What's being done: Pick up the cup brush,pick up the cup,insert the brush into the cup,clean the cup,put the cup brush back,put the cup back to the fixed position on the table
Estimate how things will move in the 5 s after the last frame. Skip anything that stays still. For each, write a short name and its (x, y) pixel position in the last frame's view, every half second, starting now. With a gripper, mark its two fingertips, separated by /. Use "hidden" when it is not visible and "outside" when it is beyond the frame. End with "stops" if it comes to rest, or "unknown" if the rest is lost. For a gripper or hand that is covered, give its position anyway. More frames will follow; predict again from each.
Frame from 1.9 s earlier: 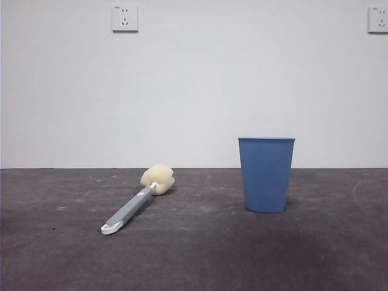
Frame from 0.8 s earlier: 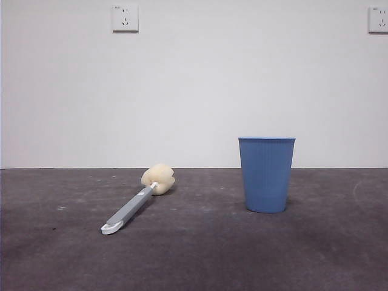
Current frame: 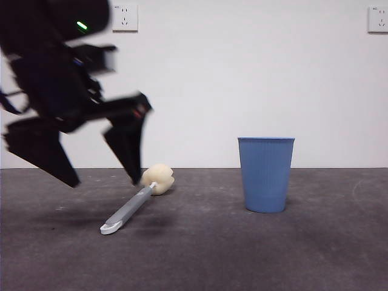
cup brush with grey handle and sponge head: (141, 196) (141, 196) (149, 191) (125, 70) (73, 20) (68, 27) (65, 28) (74, 37) (111, 90) (149, 108) (181, 143)
blue ribbed plastic cup: (266, 174) (266, 174) (266, 174) (266, 174) (266, 174) (266, 174) (266, 172) (275, 149) (322, 136) (325, 133) (287, 153)
left gripper: (76, 186)/(136, 184) (101, 217)/(144, 222) (110, 211)/(125, 215) (72, 84)/(90, 87) (1, 32)/(15, 32) (0, 35)/(5, 36) (0, 37)/(2, 37) outside (0, 103)/(8, 105) (8, 111)/(17, 113) (74, 137)/(82, 141)
right gripper: outside outside outside (309, 52)/(362, 98) (253, 149)/(310, 161) (247, 163)/(299, 170) (240, 169)/(284, 173) (248, 153)/(291, 152) (307, 162)/(337, 147) (325, 170)/(340, 151) (297, 198)/(308, 173)

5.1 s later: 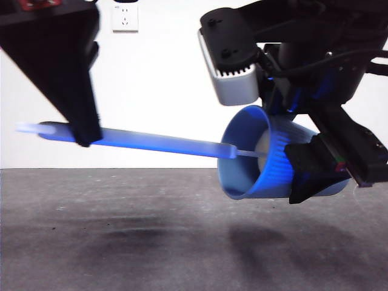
cup brush with grey handle and sponge head: (185, 147) (155, 146) (177, 151) (154, 134) (115, 92) (125, 112) (142, 175) (140, 194) stops
blue ribbed plastic cup: (282, 156) (304, 154) (285, 151) (291, 143) (309, 87) (319, 11) (321, 3) (322, 3) (306, 19) (293, 75) (276, 150)
left gripper: (83, 140)/(92, 144) (21, 140)/(29, 144) (80, 154)/(90, 157) (32, 128)/(38, 132) (19, 91)/(28, 93) (84, 124)/(98, 126) (112, 191)/(126, 194) (113, 212)/(127, 217) (108, 218)/(150, 214) (102, 167)/(152, 158) (88, 64)/(138, 36)
right gripper: (293, 202)/(303, 176) (313, 195)/(321, 171) (295, 194)/(305, 170) (297, 186)/(307, 164) (294, 118)/(322, 93) (282, 7)/(339, 4) outside outside (266, 12)/(327, 15) (260, 77)/(314, 85) (249, 152)/(290, 157)

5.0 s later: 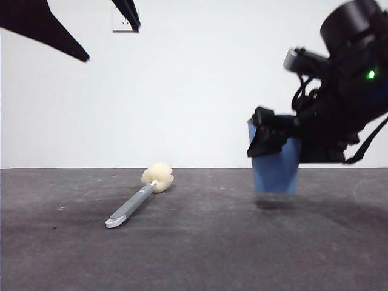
blue ribbed plastic cup: (276, 153) (268, 170) (268, 171) (269, 175) stops
left gripper: (87, 60)/(138, 31) (81, 55)/(131, 24) (77, 58)/(127, 28) (63, 66)/(112, 38) (36, 80)/(71, 60) (49, 70)/(58, 66) (64, 58)/(72, 54) (75, 28)/(82, 25) outside outside outside
right gripper: (249, 155)/(289, 160) (242, 172)/(285, 175) (244, 166)/(290, 170) (271, 126)/(325, 142) (333, 68)/(383, 105) (361, 70)/(371, 81) (363, 73)/(371, 79) stops

